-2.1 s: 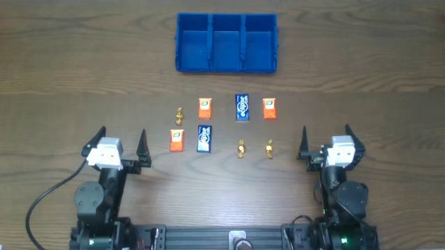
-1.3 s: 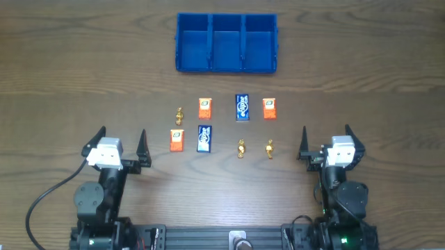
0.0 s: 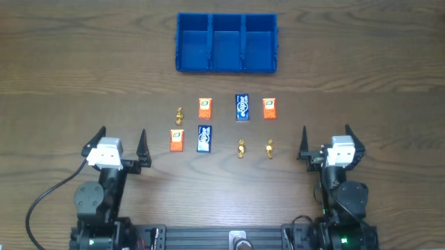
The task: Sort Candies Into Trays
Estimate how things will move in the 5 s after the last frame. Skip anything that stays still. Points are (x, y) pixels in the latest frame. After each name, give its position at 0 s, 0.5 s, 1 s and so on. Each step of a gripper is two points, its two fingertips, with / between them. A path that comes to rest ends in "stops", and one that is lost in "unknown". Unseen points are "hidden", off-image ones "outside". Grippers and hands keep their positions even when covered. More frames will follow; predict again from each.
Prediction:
orange Tic Tac packet: (177, 140) (177, 140) hidden hidden hidden hidden hidden hidden (192, 37) (194, 44) (195, 51)
robot's left gripper: (110, 123)/(148, 129) (120, 125)/(156, 134) (166, 126)/(198, 132) (165, 140)/(196, 140) (168, 139)/(190, 138) (174, 134)/(186, 134) (181, 117)/(192, 117) (186, 16)/(199, 16) (190, 24)/(204, 24) (180, 37)/(211, 37) (196, 101)/(222, 103)

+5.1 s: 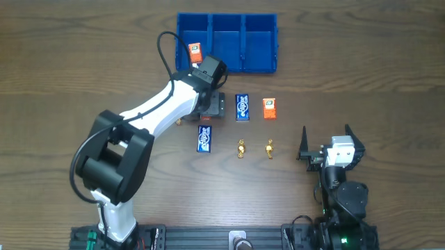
orange Tic Tac packet: (204, 108) (204, 108) hidden hidden hidden (186, 56) stops
orange Tic Tac packet: (269, 108) (269, 108) (269, 108) (269, 108) (269, 108) (269, 108) hidden hidden hidden hidden (200, 53)
robot's left gripper: (196, 103)/(222, 105) (204, 105)/(220, 106) (207, 102)/(218, 102) (181, 10)/(193, 9) (186, 35)/(206, 35) (224, 55)/(255, 57) (264, 99)/(293, 101) (272, 108)/(284, 109) (271, 105)/(281, 105) (197, 19)/(209, 17) (190, 37)/(207, 36)

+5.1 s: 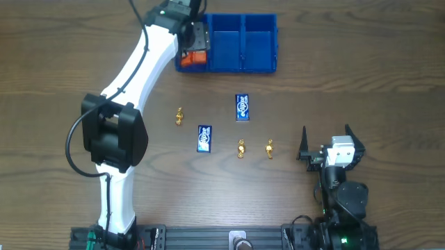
robot's left gripper: (183, 36)/(208, 35) (126, 12)/(167, 9) (84, 97)/(129, 99) (109, 122)/(147, 127) stops
robot's right gripper: (307, 125)/(346, 124) (307, 125)/(346, 124) (307, 125)/(346, 124) (307, 125)/(346, 124) (307, 125)/(346, 124) (307, 124)/(347, 123) (298, 124)/(335, 122) (264, 92)/(300, 87) (190, 128)/(223, 121) (191, 140)/(220, 138) (197, 137)/(211, 136)

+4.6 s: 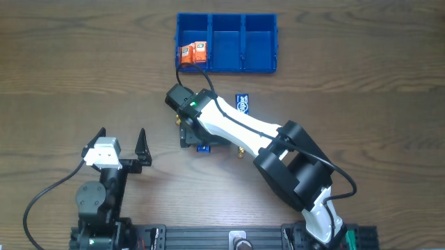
blue Eclipse gum packet: (204, 138) (204, 138) (209, 122) hidden hidden hidden hidden hidden (228, 53) hidden (228, 53)
robot's right gripper: (190, 138)/(219, 137) (199, 136)/(208, 136) (204, 119)/(212, 119) (218, 25)/(228, 25) (224, 34)/(233, 35) (216, 34)/(240, 35) (218, 66)/(245, 64) (233, 107)/(253, 108) (237, 107)/(246, 108) (221, 14)/(232, 14) (223, 41)/(232, 41)

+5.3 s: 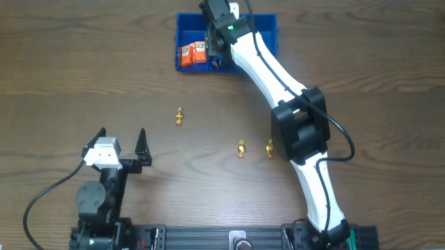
gold-wrapped candy: (179, 116) (179, 116) (179, 116) hidden hidden hidden hidden hidden hidden hidden (262, 49)
robot's right gripper: (215, 40)/(239, 40) (180, 48)/(215, 44) (169, 117)/(194, 113) (169, 114)/(189, 113) (171, 113)/(189, 113) (178, 113)/(183, 113) (197, 92)/(202, 91) (262, 38)/(267, 39) (257, 39)/(271, 41) (236, 83)/(253, 83) (235, 145)/(251, 145)

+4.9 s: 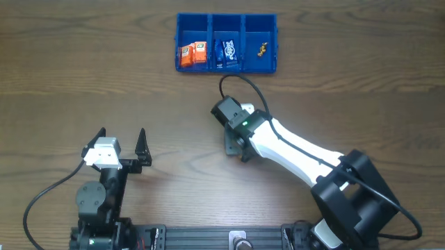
gold-wrapped candy: (241, 148) hidden hidden hidden hidden hidden (267, 53) (267, 53) hidden hidden (267, 53)
robot's right gripper: (233, 142)/(249, 141) (235, 147)/(249, 147) (238, 146)/(243, 146) (244, 85)/(249, 85) (256, 44)/(264, 44) (250, 49)/(267, 49) (262, 136)/(279, 136) (262, 145)/(277, 146) (266, 145)/(271, 145) (253, 93)/(258, 94) (266, 28)/(272, 29)

